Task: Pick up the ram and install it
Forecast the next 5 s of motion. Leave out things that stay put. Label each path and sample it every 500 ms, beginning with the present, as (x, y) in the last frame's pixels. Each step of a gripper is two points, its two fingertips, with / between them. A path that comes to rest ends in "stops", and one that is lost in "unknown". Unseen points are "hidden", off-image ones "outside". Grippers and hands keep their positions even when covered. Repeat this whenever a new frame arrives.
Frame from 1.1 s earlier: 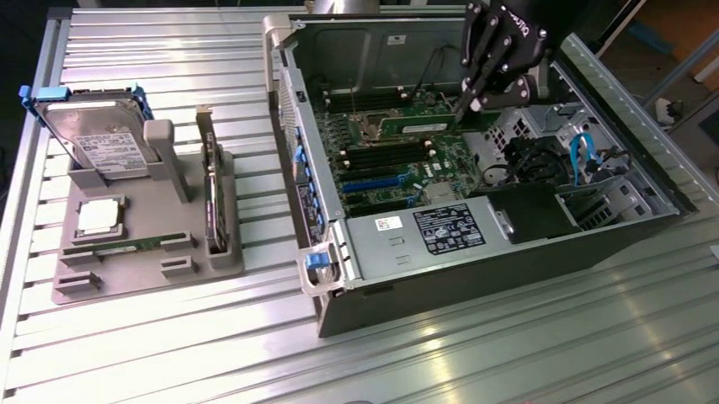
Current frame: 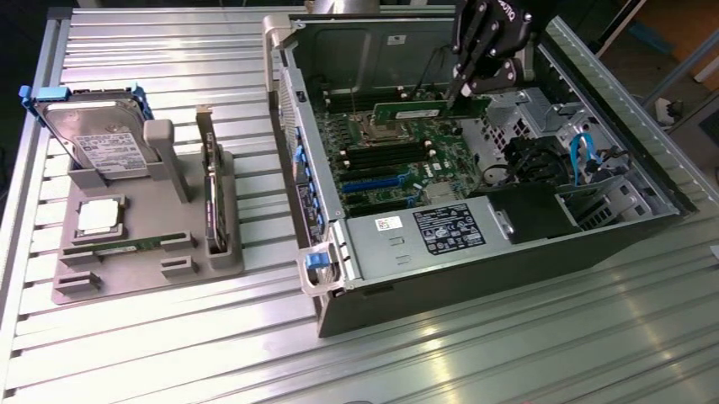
green RAM stick: (431, 110) (429, 106) (427, 103) (426, 99) (424, 95) stops
gripper: (456, 101)/(456, 102) (454, 96)/(454, 98) (452, 93)/(453, 94) (449, 89)/(450, 90) (447, 86)/(448, 87) (447, 86)/(448, 87) (448, 86)/(448, 87) (448, 86)/(449, 87) (448, 86)/(449, 88) (450, 86)/(450, 88) (456, 86)/(456, 87)

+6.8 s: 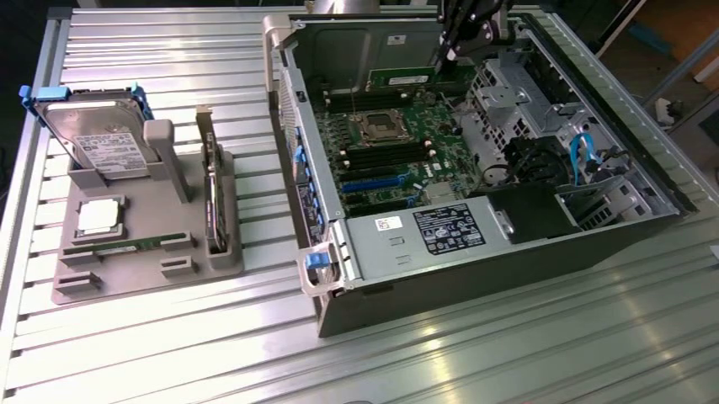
green RAM stick: (421, 77) (421, 77) (421, 77) (421, 77) (421, 78) (420, 80) (419, 84) (417, 89) (416, 94) stops
gripper: (444, 68)/(445, 69) (444, 67)/(445, 68) (444, 67)/(445, 68) (444, 67)/(445, 68) (444, 67)/(445, 68) (442, 70)/(443, 72) (440, 76)/(441, 77) (438, 80)/(439, 82) (436, 85)/(437, 86) stops

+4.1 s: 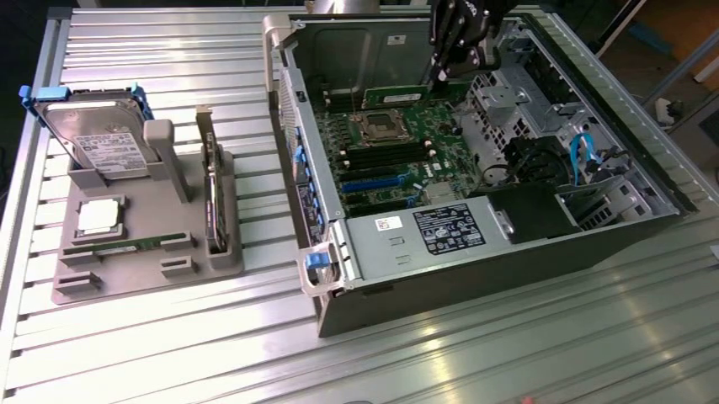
green RAM stick: (416, 95) (415, 97) (414, 100) (413, 102) (411, 106) (410, 111) (407, 116) (405, 122) (403, 127) (402, 131) (400, 134)
gripper: (436, 86)/(437, 87) (435, 88)/(436, 89) (434, 91)/(435, 92) (433, 93)/(433, 94) (431, 97)/(432, 98) (429, 102)/(430, 103) (427, 107)/(427, 108) (424, 113)/(425, 114) (422, 119)/(423, 120) (420, 123)/(421, 124) (419, 127)/(419, 128)

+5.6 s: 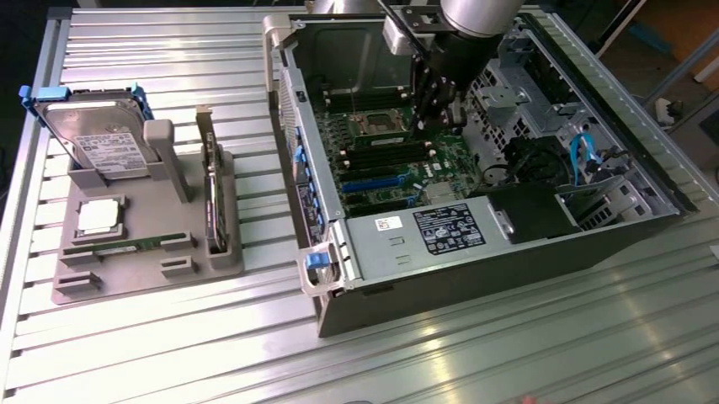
green RAM stick: (398, 138) (396, 143) (395, 145) (394, 146) (393, 145) (393, 146) (393, 148) stops
gripper: (417, 130)/(418, 132) (415, 135)/(416, 136) (414, 138)/(415, 139) (414, 138)/(414, 139) (412, 137)/(413, 138) (412, 138)/(412, 139) (410, 141)/(411, 142) stops

